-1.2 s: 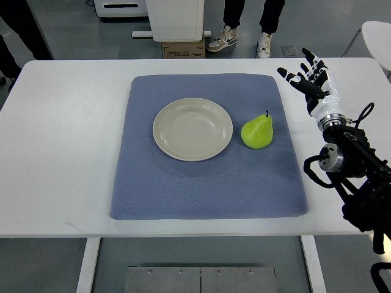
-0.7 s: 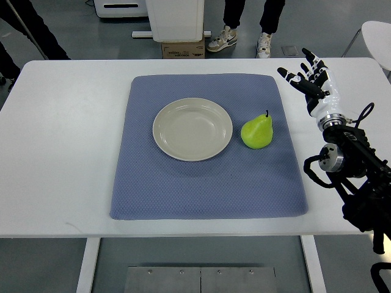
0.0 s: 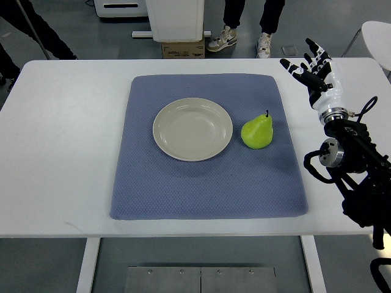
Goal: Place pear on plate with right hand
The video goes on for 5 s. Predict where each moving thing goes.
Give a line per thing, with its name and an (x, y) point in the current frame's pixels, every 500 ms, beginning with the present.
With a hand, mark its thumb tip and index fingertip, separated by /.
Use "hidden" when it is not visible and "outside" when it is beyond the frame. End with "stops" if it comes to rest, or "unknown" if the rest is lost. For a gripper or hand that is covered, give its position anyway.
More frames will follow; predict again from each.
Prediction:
green pear: (257, 132) (257, 132) (257, 132) (257, 132) (257, 132) (257, 132) (257, 132) (255, 132) (258, 128) (241, 112) (222, 95)
robot hand: (280, 60)/(307, 40) (282, 62)/(309, 41) (279, 70)/(305, 46) (267, 86)/(289, 56) (258, 106)/(274, 70) (254, 125)/(266, 87) (246, 139)/(258, 101) (238, 146)/(248, 109) (242, 141)/(252, 110) (226, 126)/(235, 94) (206, 110)/(214, 75)

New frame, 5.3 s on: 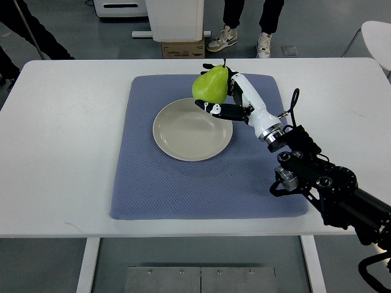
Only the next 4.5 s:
green pear: (211, 85) (207, 99) (202, 112) (201, 121) (203, 123) (204, 126) (205, 128) stops
robot hand: (195, 102)/(203, 65) (192, 115)/(197, 79) (188, 128)/(192, 93) (187, 137)/(190, 102) (189, 139)/(193, 105) (192, 137)/(196, 101) (194, 132)/(200, 93) (210, 122)/(219, 83) (243, 106)/(256, 73) (266, 91)/(286, 67)

